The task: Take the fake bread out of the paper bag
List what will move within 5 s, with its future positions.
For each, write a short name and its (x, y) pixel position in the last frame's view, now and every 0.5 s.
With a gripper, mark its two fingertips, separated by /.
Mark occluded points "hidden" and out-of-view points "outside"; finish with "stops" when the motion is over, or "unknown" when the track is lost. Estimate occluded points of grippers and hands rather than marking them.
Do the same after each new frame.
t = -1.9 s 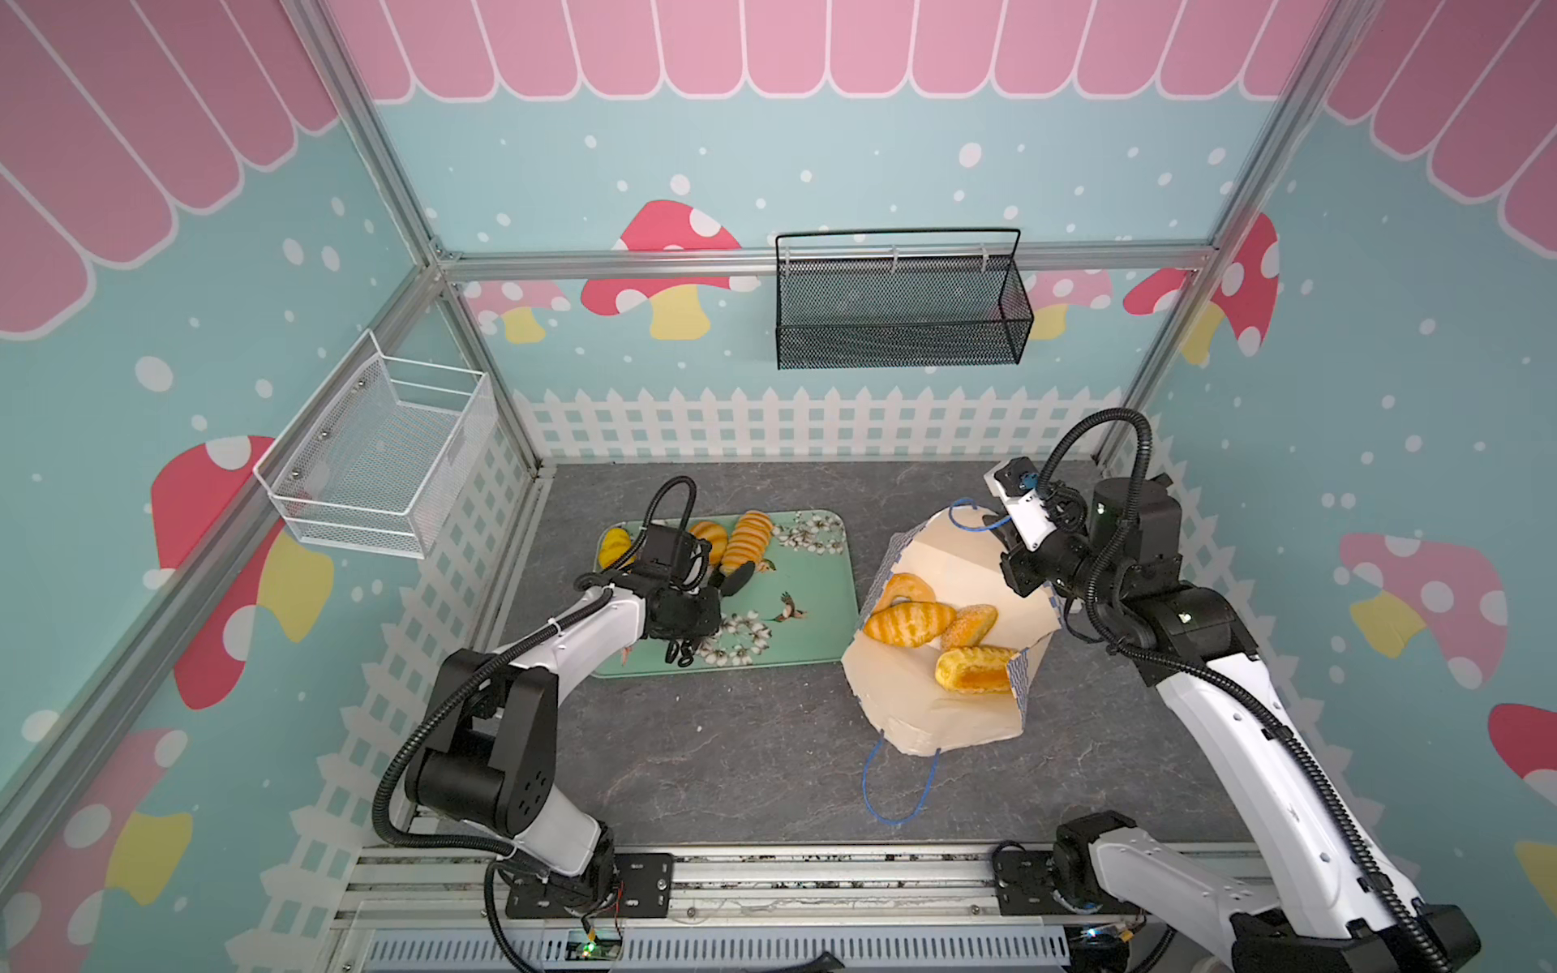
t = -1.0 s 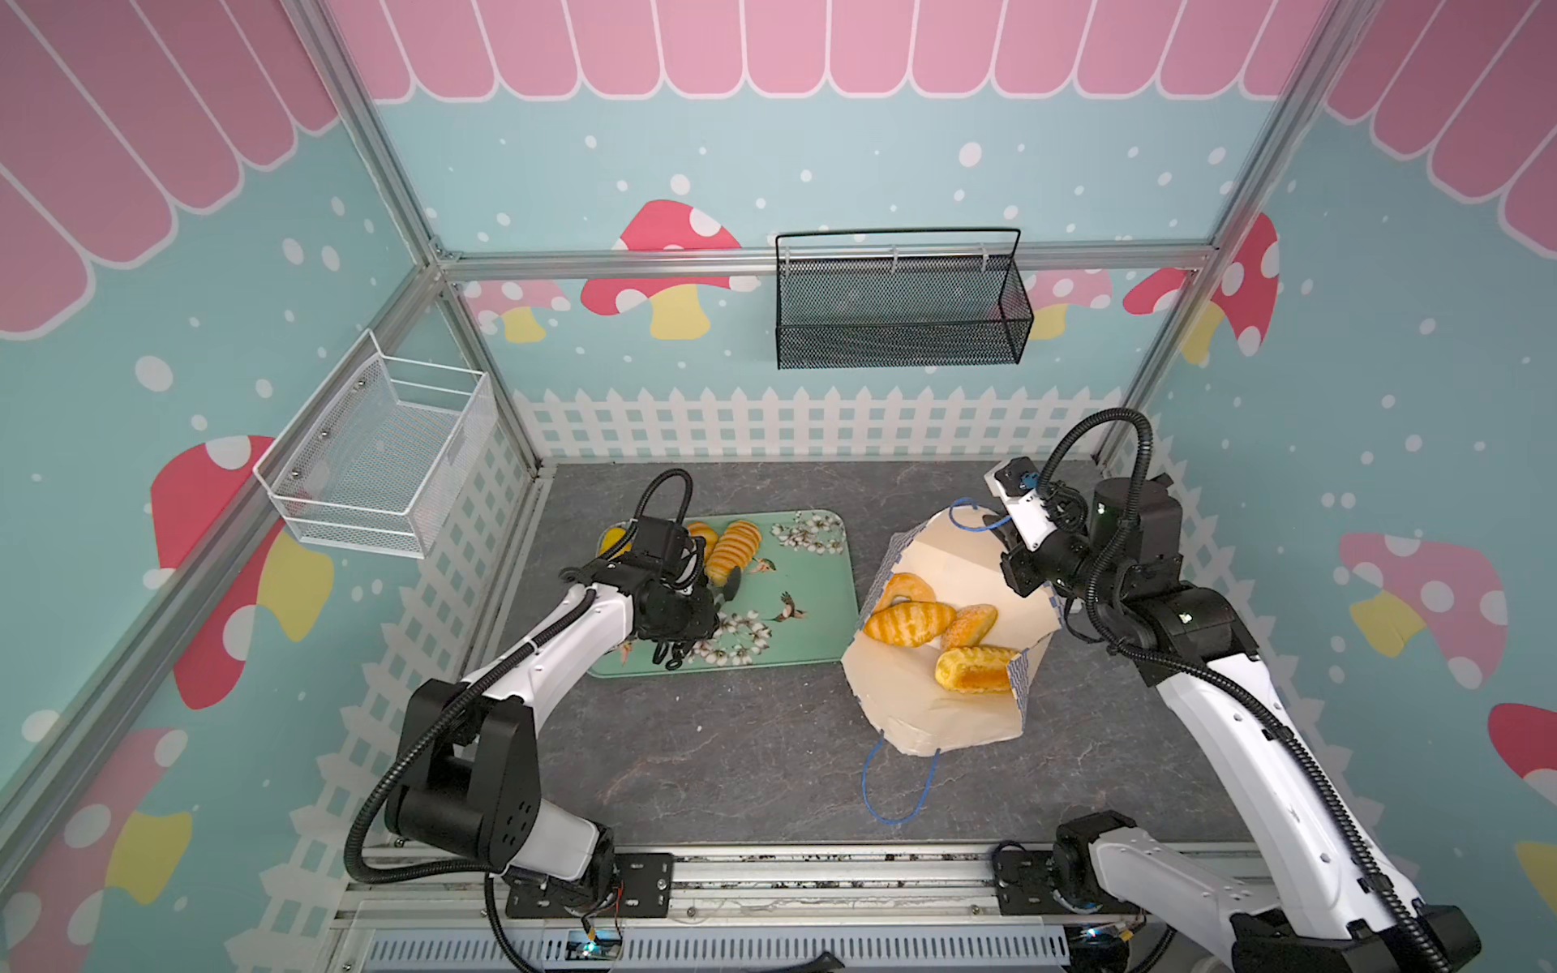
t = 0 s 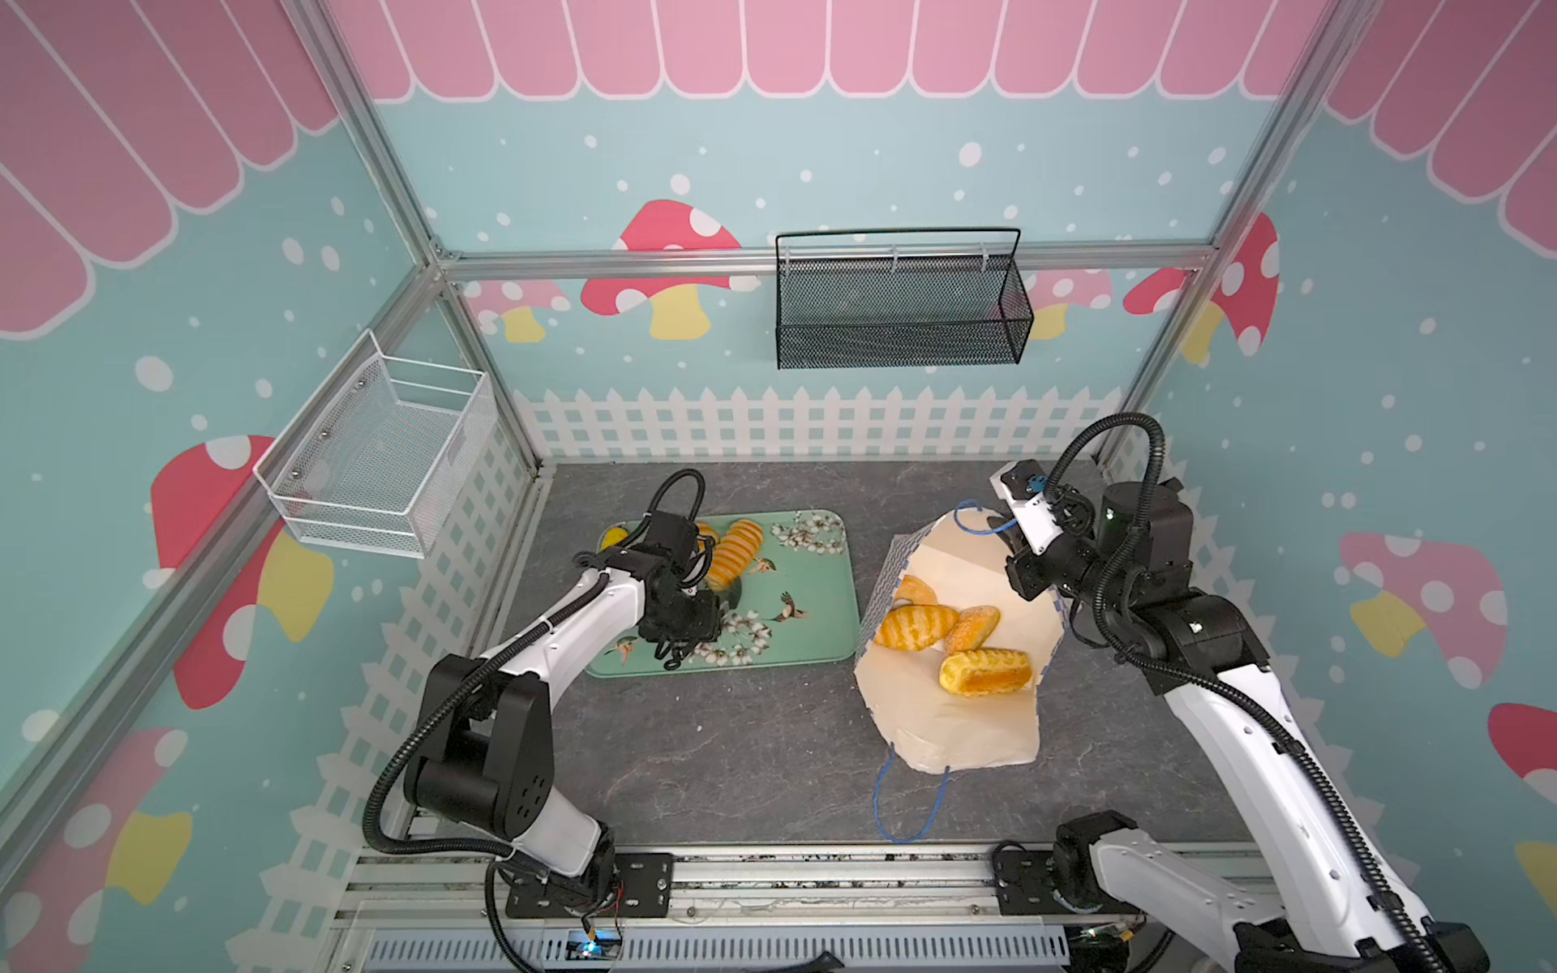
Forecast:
long braided bread loaf: (983, 669) (983, 669) (984, 671) (990, 678) (988, 675) (986, 672) (987, 673) (994, 680) (992, 659) (972, 623) (949, 589)
robot's left gripper: (683, 631)/(718, 631) (674, 618)/(706, 618) (763, 591)/(788, 617) (861, 663)/(869, 699) (896, 664)/(902, 702) (900, 671)/(915, 707) (900, 676)/(917, 709) (905, 692)/(919, 716) (903, 676)/(911, 690) (865, 638)/(872, 652) (817, 623)/(824, 639)

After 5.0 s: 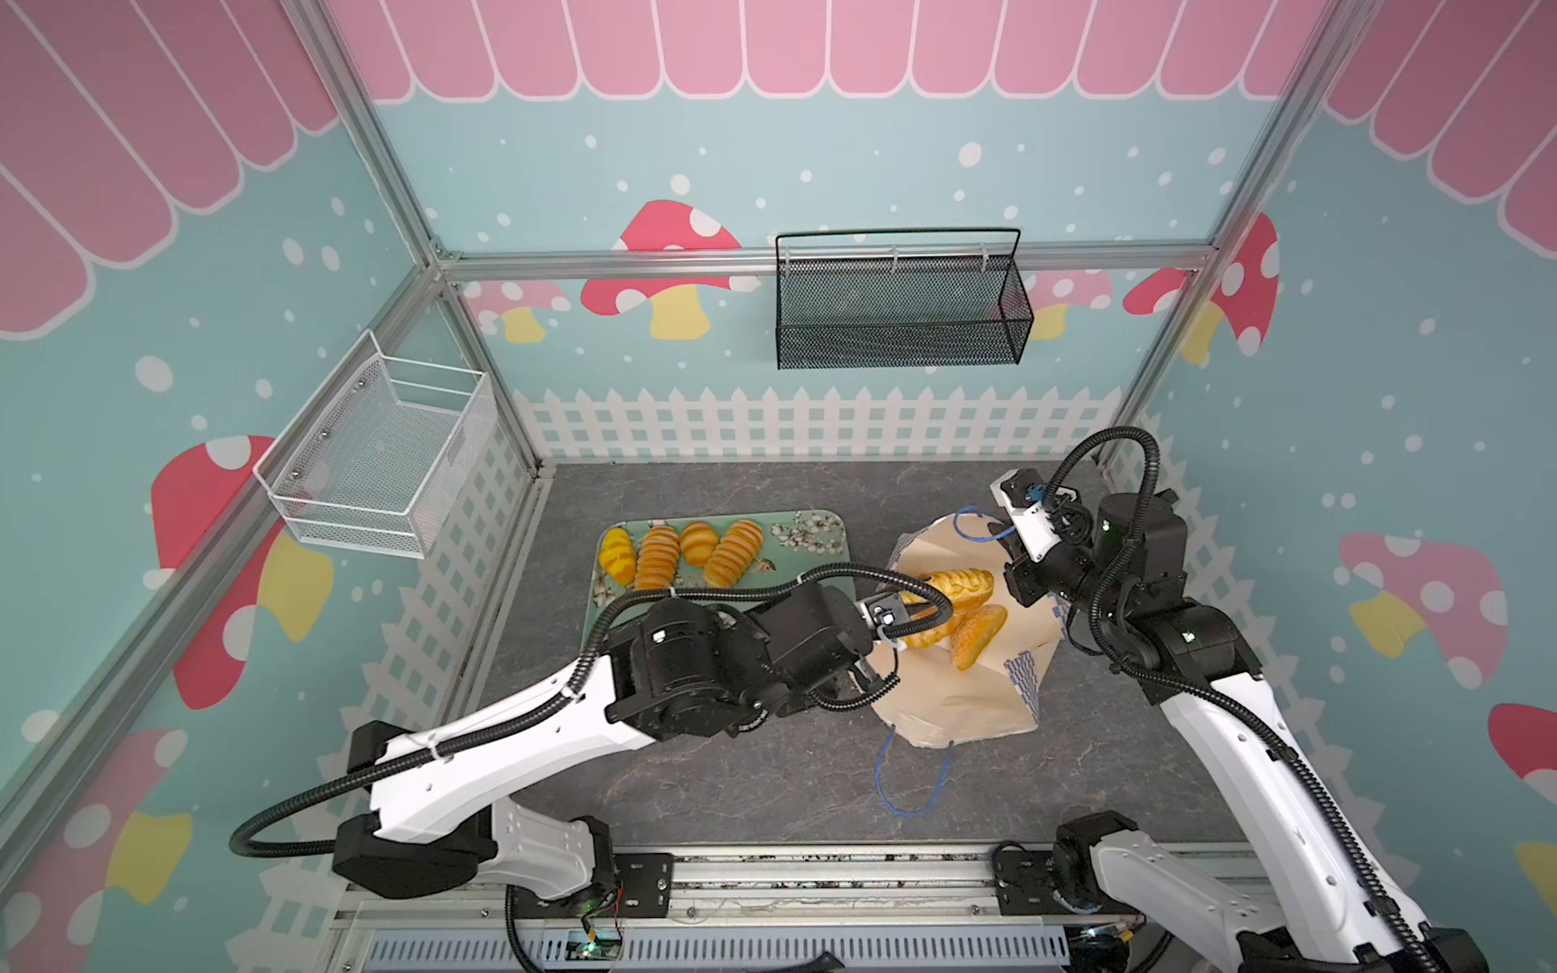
long braided bread loaf: (949, 589) (885, 541) (799, 508) (773, 543) (774, 547) (769, 536) hidden (788, 545) stops
robot's left gripper: (817, 623)/(824, 639) (738, 600)/(749, 617) (690, 576)/(703, 587) (703, 588)/(715, 595) (716, 580)/(726, 587) (715, 558)/(725, 566) (732, 549)/(739, 559) (745, 594)/(750, 606) (743, 609)/(754, 630) (734, 593)/(752, 613) (836, 613)/(850, 647)

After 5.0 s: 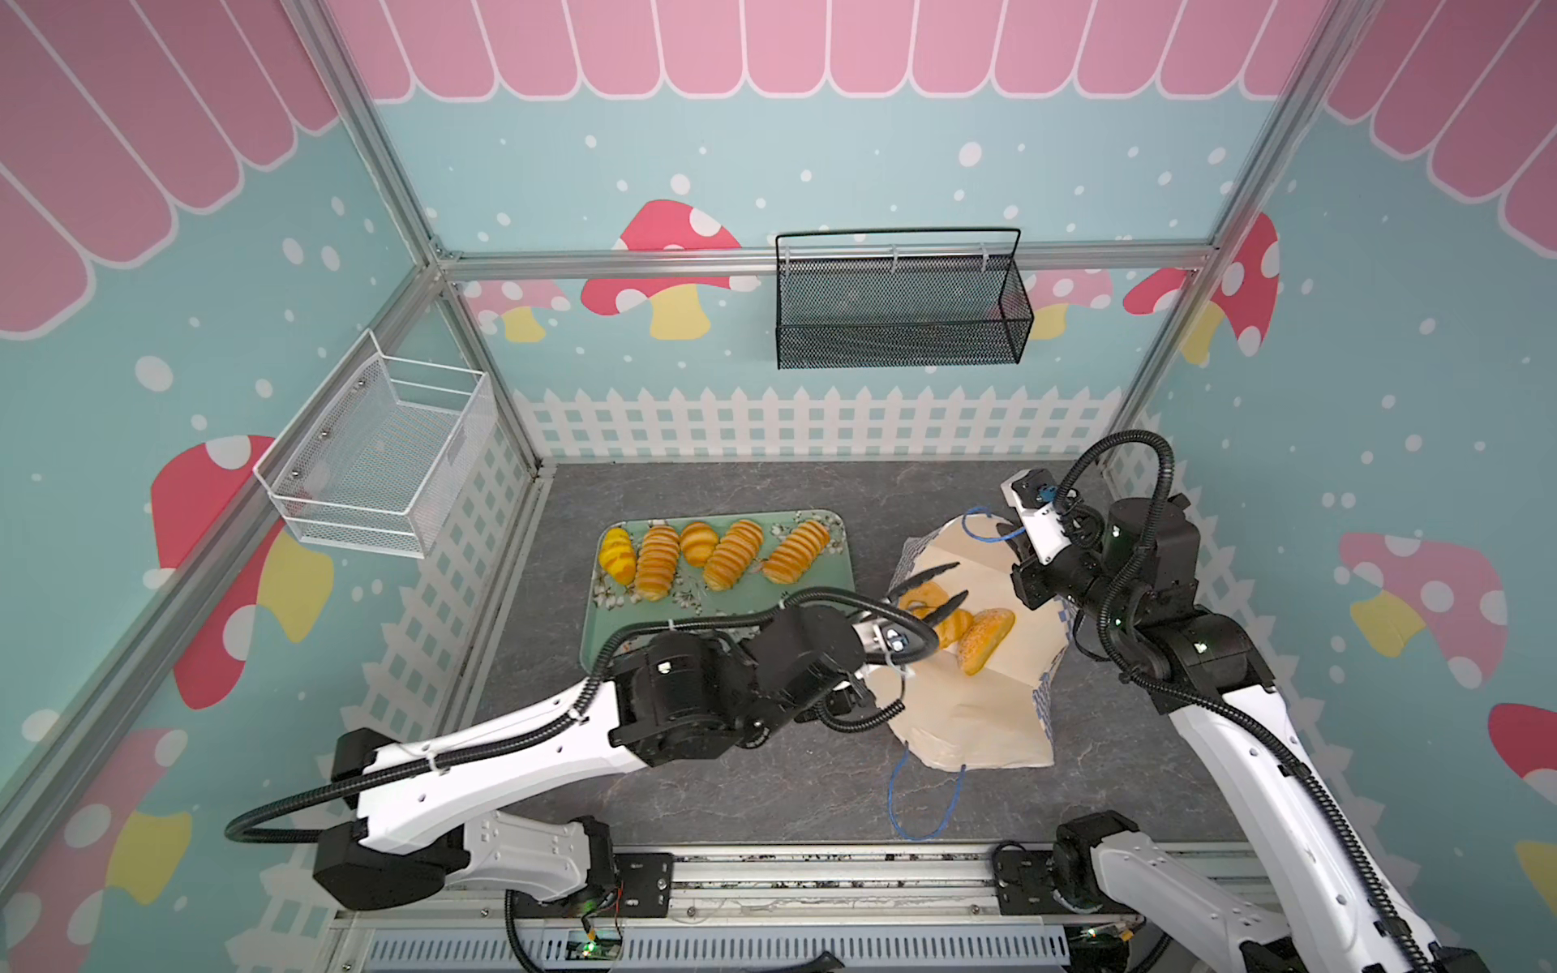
robot's left gripper: (843, 619)/(856, 652) (896, 653)/(900, 685) (882, 626)/(889, 657) (873, 633)/(880, 663) (876, 638)/(884, 670) (875, 637)/(885, 670) (872, 634)/(884, 669) (866, 634)/(876, 667) (865, 631)/(868, 644) (871, 617)/(874, 630) (841, 615)/(846, 630)

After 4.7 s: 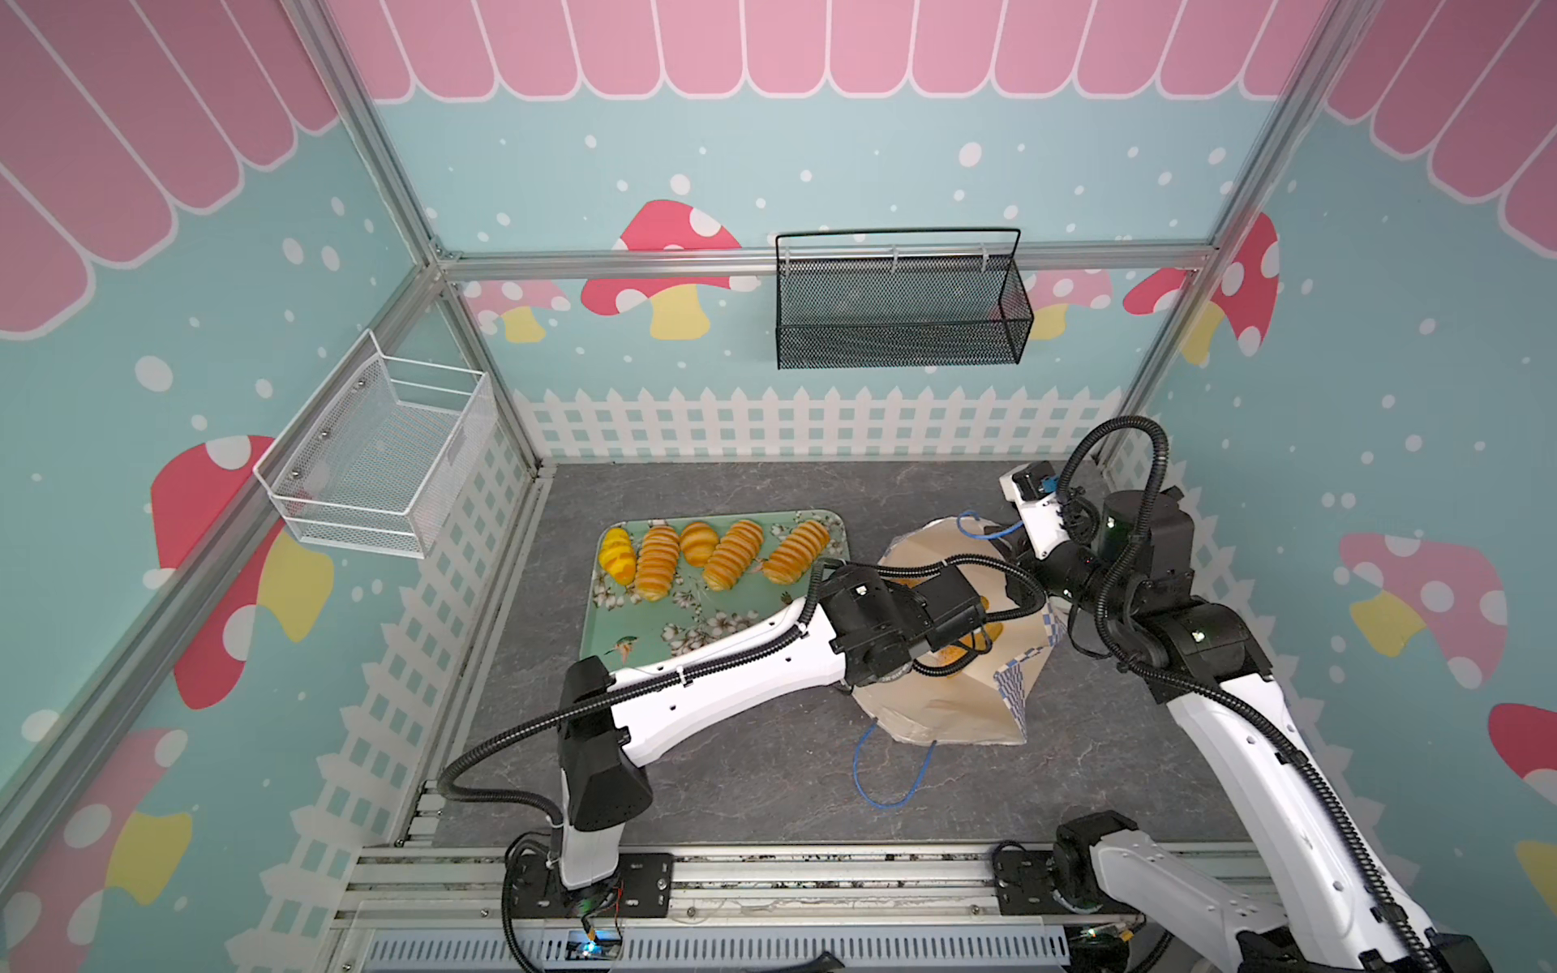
paper bag with blue handles: (956, 635) (952, 627) (947, 619) (944, 613) (944, 612) (950, 616) (960, 623) (968, 628) (973, 634) (983, 647) (987, 652)
striped croissant: hidden hidden hidden (855, 523) (795, 556) (799, 583) (808, 594) stops
robot's left gripper: (862, 617)/(867, 631) (830, 610)/(836, 624) (793, 601)/(801, 616) (744, 579)/(755, 591) (716, 620)/(727, 627) (744, 633)/(755, 639) (756, 651)/(766, 655) (749, 638)/(771, 647) (743, 587)/(765, 599) (856, 626)/(870, 658) (912, 664)/(917, 695)
robot's right gripper: (988, 530)/(989, 529) (989, 526)/(991, 525) (992, 524)/(994, 523) (991, 519)/(993, 518) (991, 517)/(993, 516) (1001, 515)/(1003, 514) (1014, 512)/(1016, 511) (1018, 514)/(1020, 513) (1017, 521)/(1019, 520) (1025, 533)/(1026, 531) (1023, 534)/(1025, 533)

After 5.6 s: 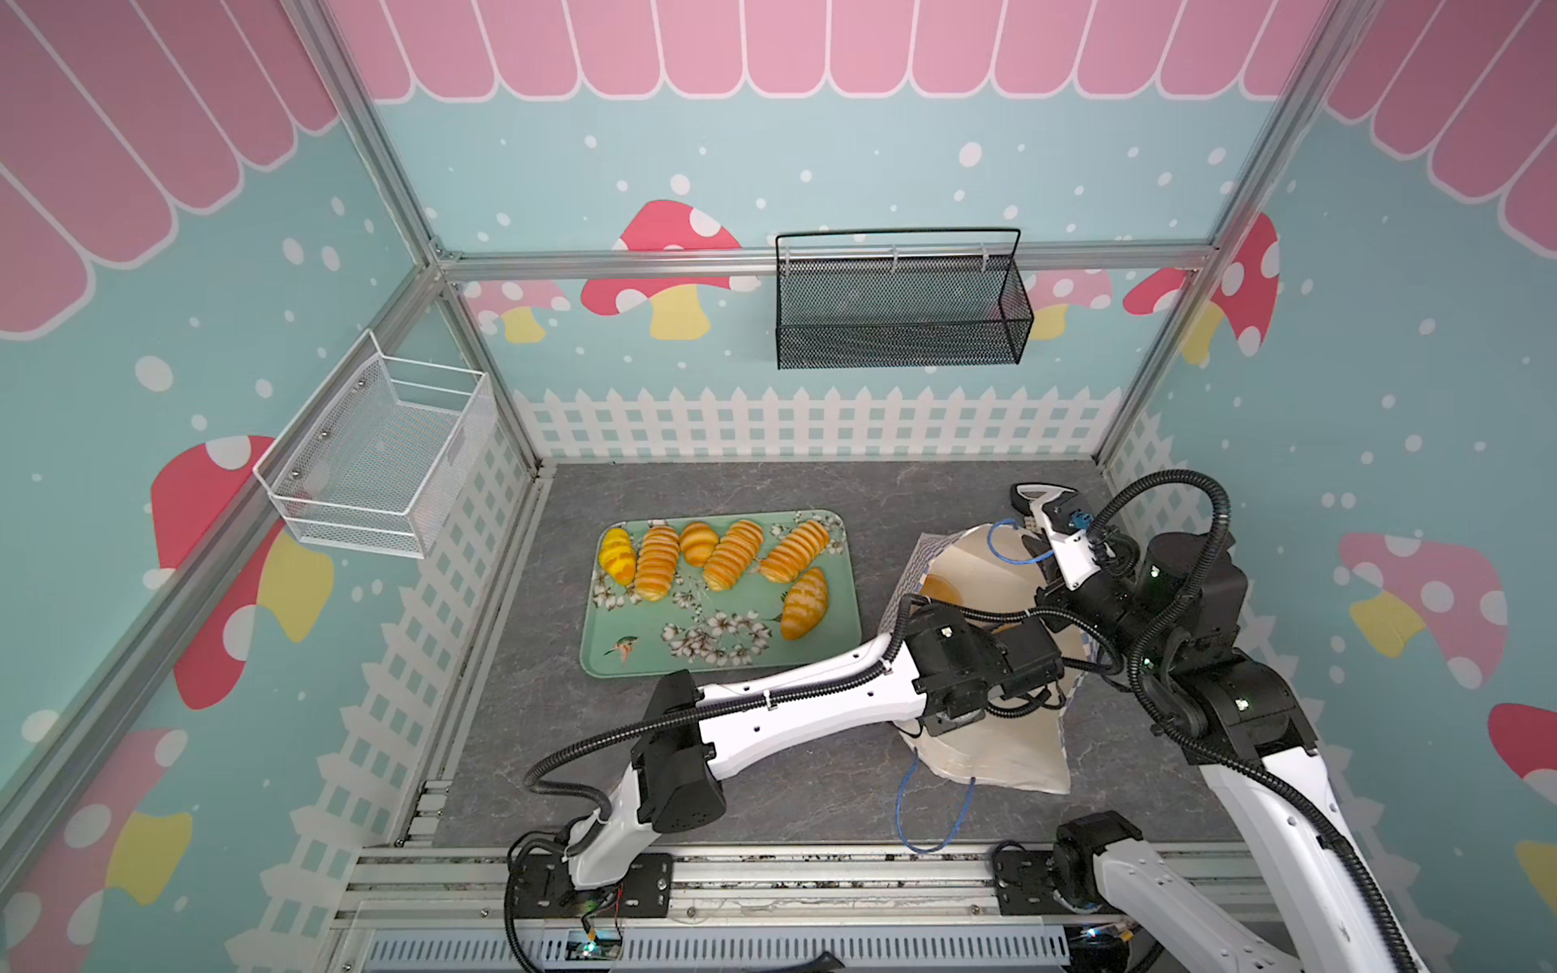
robot's left gripper: (926, 663)/(937, 692) (935, 671)/(953, 701) (934, 673)/(953, 703) (937, 678)/(957, 706) (948, 678)/(970, 704) (947, 685)/(957, 696) (917, 657)/(928, 668) (913, 656)/(930, 680) (913, 652)/(922, 683) stops

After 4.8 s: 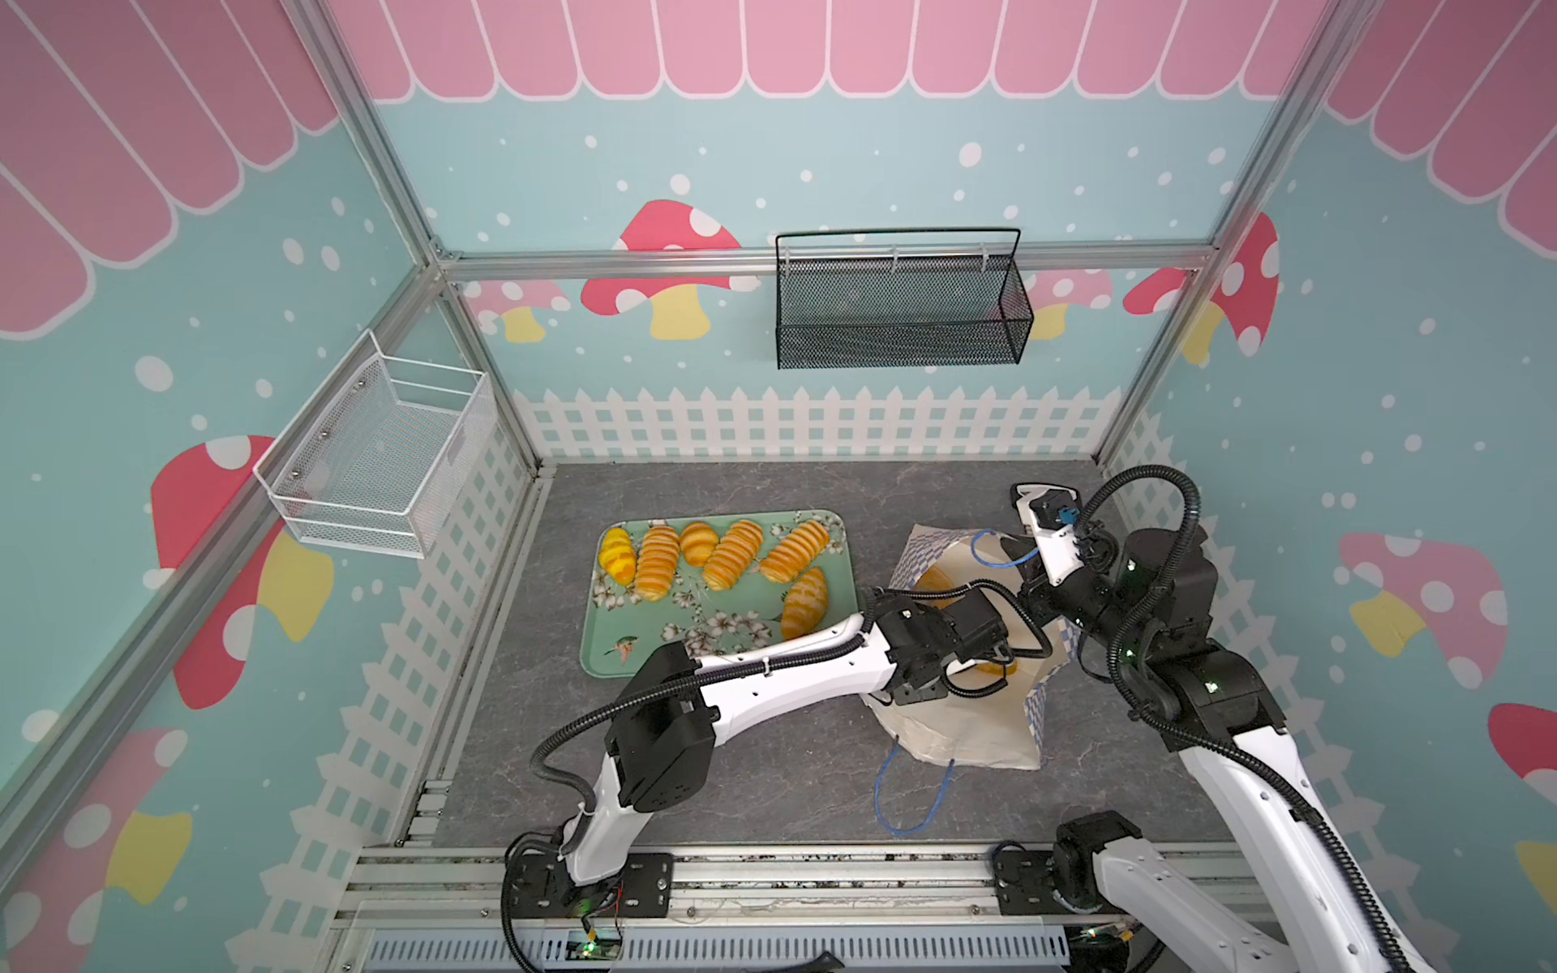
paper bag with blue handles: (971, 647) (968, 649) (966, 652) (958, 645) (958, 632) (966, 642) (966, 640) (966, 626) (966, 613) (966, 603) (963, 596)
smooth oval bread: (993, 662) (997, 664) (1000, 669) (988, 669) (978, 652) hidden hidden hidden (949, 603) (932, 577) (876, 518)
robot's left gripper: (908, 642)/(915, 674) (907, 651)/(914, 684) (909, 658)/(913, 681) (903, 650)/(906, 664) (898, 632)/(900, 646) (927, 627)/(929, 642) (904, 635)/(906, 650) (868, 615)/(871, 631) (854, 609)/(857, 625) (821, 581)/(827, 597) (741, 556)/(751, 570)

